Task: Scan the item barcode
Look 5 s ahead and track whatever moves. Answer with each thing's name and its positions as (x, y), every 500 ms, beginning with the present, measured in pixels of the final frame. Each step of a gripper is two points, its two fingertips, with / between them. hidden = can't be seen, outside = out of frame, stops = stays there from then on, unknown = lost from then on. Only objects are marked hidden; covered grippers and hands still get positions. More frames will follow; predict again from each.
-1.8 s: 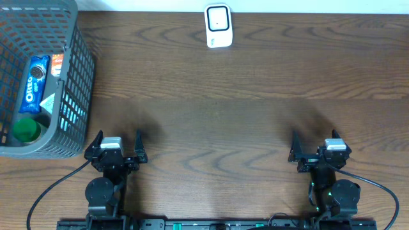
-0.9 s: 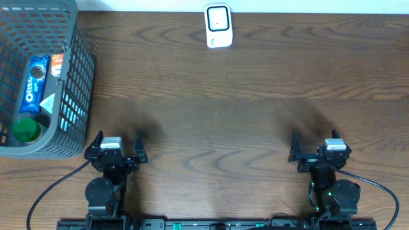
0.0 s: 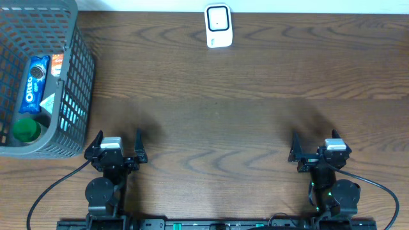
robot's left gripper: (102, 132)/(137, 130) (105, 132)/(139, 131) (106, 135)/(140, 134) (122, 132)/(155, 133) (79, 106)/(120, 100) outside/(25, 85) outside/(10, 106) (1, 135)/(32, 116) (7, 129)/(39, 115) (23, 140)/(52, 126) (30, 140)/(49, 130)

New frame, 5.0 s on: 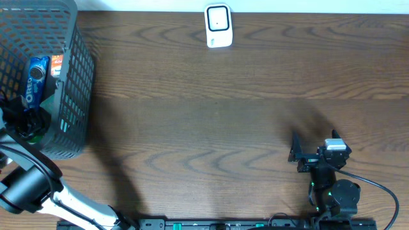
green-lidded jar: (29, 130) hidden hidden (202, 100) (214, 103) (223, 105) stops
light teal wipes packet: (60, 110) (60, 110) (60, 110) (60, 110) (60, 110) (60, 110) (60, 110) (60, 110) (60, 110) (61, 111) (20, 83)
robot's left gripper: (30, 140)/(49, 130) outside/(6, 55) (116, 69)/(140, 63) (180, 102)/(193, 88) (210, 120)/(226, 99) (206, 89)/(235, 76) (21, 82)/(57, 52) (12, 110)/(39, 83) (54, 126)/(77, 107) (65, 125)/(74, 117) outside/(7, 69)

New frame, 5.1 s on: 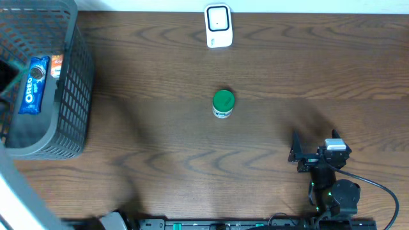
light teal wipes packet: (10, 75) (121, 45) (143, 72) (166, 96) (188, 104) (189, 109) stops
robot's left gripper: outside/(6, 60) (117, 59)/(132, 54) (145, 86)/(157, 84) (160, 103)/(171, 101) (184, 111)/(195, 110) (173, 116)/(200, 115) (127, 63)/(165, 59) (47, 71)/(96, 56) outside/(43, 40) outside outside

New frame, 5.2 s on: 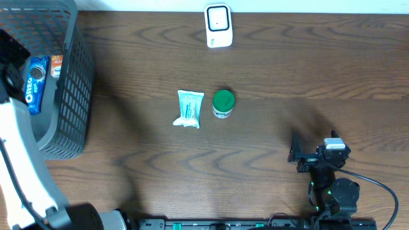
blue Oreo pack: (35, 85) (35, 85) (35, 85) (34, 85) (33, 85) (31, 83) (22, 76) (52, 46) (148, 90) (152, 114) (152, 116)
robot's left gripper: outside/(2, 47) (5, 85)/(33, 63) (26, 91)/(53, 77) (11, 101)/(38, 85) (11, 99)/(40, 86) (28, 92)/(32, 90) outside/(1, 73) (59, 48)/(61, 47) (146, 96)/(147, 95) (134, 111)/(159, 105) (112, 50)/(145, 46)

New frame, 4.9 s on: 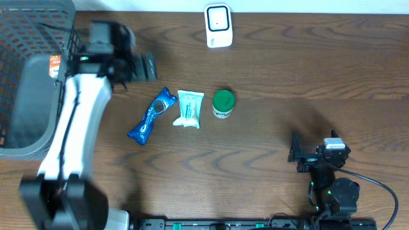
small orange packet: (57, 66) (57, 66) (57, 66) (57, 66) (57, 65) (42, 51) (111, 40) (208, 56) (238, 84) hidden hidden
robot's left gripper: (122, 71)/(153, 67) outside/(32, 7) (13, 56)/(47, 49) (41, 72)/(70, 67) (50, 71)/(74, 68) (47, 69)/(56, 67) (47, 23)/(59, 20) (205, 64)/(214, 67) (236, 96)/(244, 99) (261, 103)/(270, 106) (247, 111)/(270, 112)

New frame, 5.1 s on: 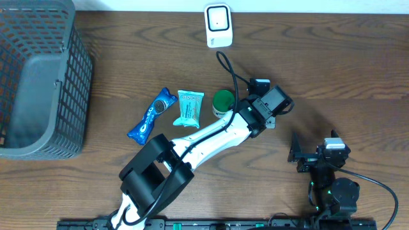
robot's left gripper: (254, 111)/(263, 112) (252, 117)/(253, 117) (252, 126)/(253, 126) (247, 87)/(281, 99) (120, 11)/(176, 30) (9, 71)/(82, 77) outside/(73, 135) (13, 161)/(80, 157) (33, 164)/(92, 162) (36, 160)/(94, 158) (36, 161)/(94, 158)
robot's right gripper: (295, 132)/(330, 131) (295, 132)/(330, 131) (295, 132)/(330, 131) (295, 132)/(330, 131) (294, 132)/(328, 131) (290, 131)/(318, 136) (277, 121)/(301, 127) (275, 132)/(294, 158) (267, 116)/(281, 141) (254, 111)/(261, 141) (247, 99)/(256, 125)

